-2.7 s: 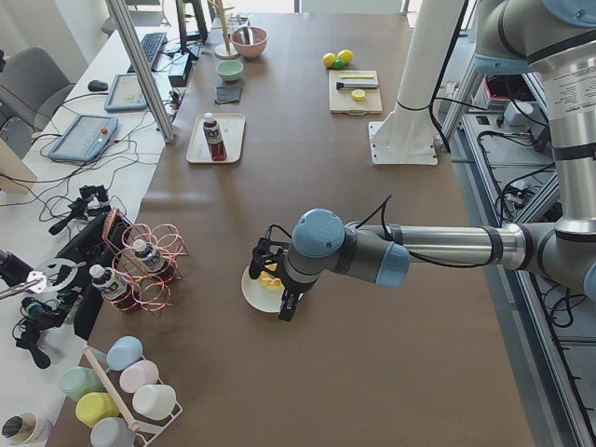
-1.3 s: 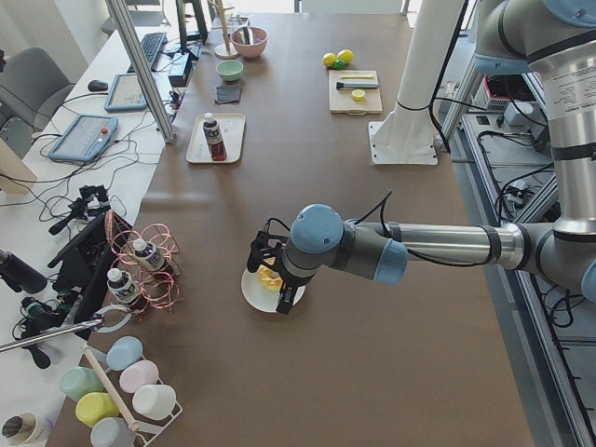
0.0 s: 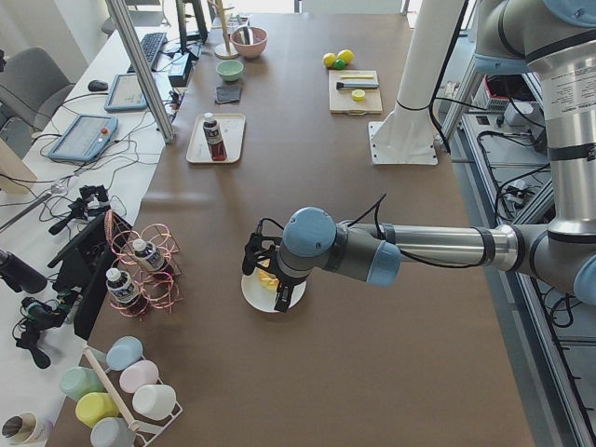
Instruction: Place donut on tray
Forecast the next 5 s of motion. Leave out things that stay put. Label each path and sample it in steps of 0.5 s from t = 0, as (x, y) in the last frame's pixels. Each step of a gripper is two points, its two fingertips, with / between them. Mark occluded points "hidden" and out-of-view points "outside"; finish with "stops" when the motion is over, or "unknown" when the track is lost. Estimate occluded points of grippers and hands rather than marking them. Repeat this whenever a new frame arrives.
white round plate: (274, 284) (274, 284) (274, 284) (274, 284) (274, 284) (274, 284) (274, 284) (274, 280) (273, 273) (273, 266) (267, 226)
metal reacher tool with claw: (32, 207) (33, 212) (35, 217) stops
robot's left gripper: (279, 302)/(287, 268) (280, 307)/(287, 273) (281, 312)/(288, 279) (258, 327)/(267, 296) (256, 328)/(264, 300) (263, 328)/(270, 302) (266, 327)/(272, 302) (268, 325)/(273, 304) (271, 319)/(273, 306) (269, 299)/(269, 298) (264, 254)/(264, 253)

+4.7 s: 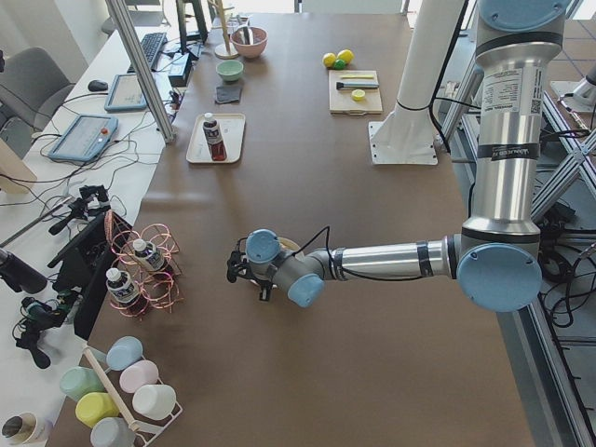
white round plate: (273, 264) (265, 209) (266, 162) (283, 125) (295, 96) (300, 90) (301, 86) (302, 84) (302, 84) (298, 85) (280, 88)
golden donut: hidden hidden hidden hidden (295, 94) (300, 88) (301, 84) (302, 82) (302, 82) (298, 83) (280, 85)
robot's left gripper: (268, 287)/(268, 286) (263, 237)/(264, 236) (276, 174)/(276, 174) (295, 128)/(295, 127) (307, 111)/(307, 110) (311, 105)/(310, 105) (312, 101)/(311, 100) (312, 100)/(312, 99) (312, 100)/(312, 99) (307, 109)/(304, 98) (296, 128)/(294, 110)
robot's right gripper: (301, 6)/(300, 2) (295, 11)/(296, 7) (290, 27)/(293, 24) (296, 41)/(301, 38) (302, 58)/(309, 56) (306, 67)/(313, 64) (310, 70)/(316, 67) (312, 73)/(315, 71) (315, 71)/(316, 71) (316, 71)/(316, 71) (301, 76)/(302, 76)

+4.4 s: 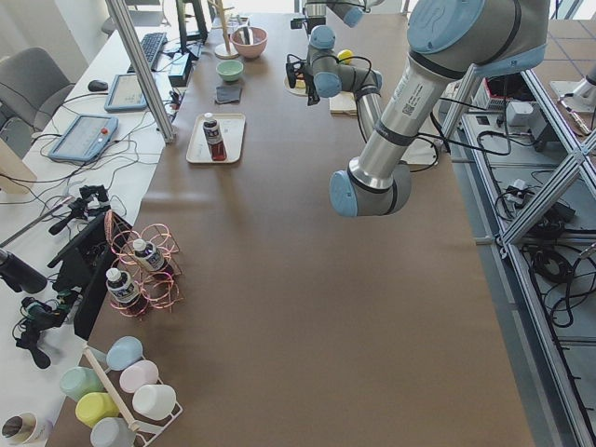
white round plate: (302, 84) (284, 87) (267, 90) (249, 100) (232, 110) (226, 115) (224, 119) (219, 125) stops
golden donut: (302, 82) (284, 85) (266, 87) (248, 97) (230, 107) (224, 112) (222, 116) (219, 120) stops
robot's left gripper: (309, 104)/(307, 98) (299, 123)/(296, 105) (285, 147)/(287, 128) (272, 187)/(277, 164) (266, 221)/(274, 197) (257, 234)/(265, 208) (265, 259)/(273, 230) (272, 266)/(280, 237) (273, 267)/(281, 237) (272, 269)/(280, 239) (270, 274)/(277, 244)
robot's right gripper: (317, 71)/(317, 71) (306, 75)/(307, 74) (285, 81)/(286, 80) (264, 91)/(264, 91) (248, 104)/(249, 104) (244, 109)/(244, 109) (243, 113)/(244, 113) (239, 118)/(239, 118) (235, 123)/(240, 122) (235, 114)/(250, 112) (251, 86)/(264, 81)

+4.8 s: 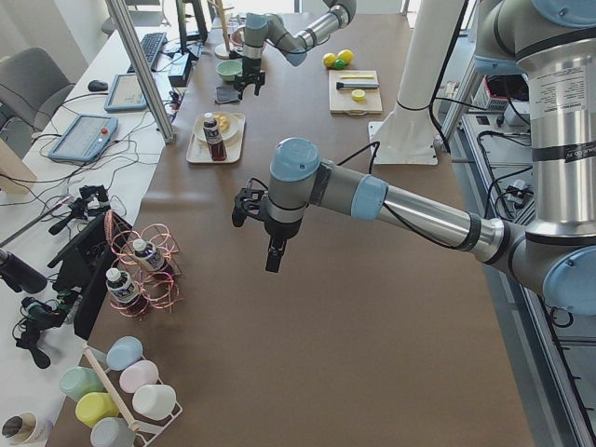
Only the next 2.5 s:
robot's left gripper: (272, 269)/(279, 239) (266, 284)/(274, 254) (267, 290)/(275, 259) stops
robot's right gripper: (241, 101)/(256, 97) (263, 61)/(273, 55) (275, 29)/(280, 23) (289, 3)/outside outside outside

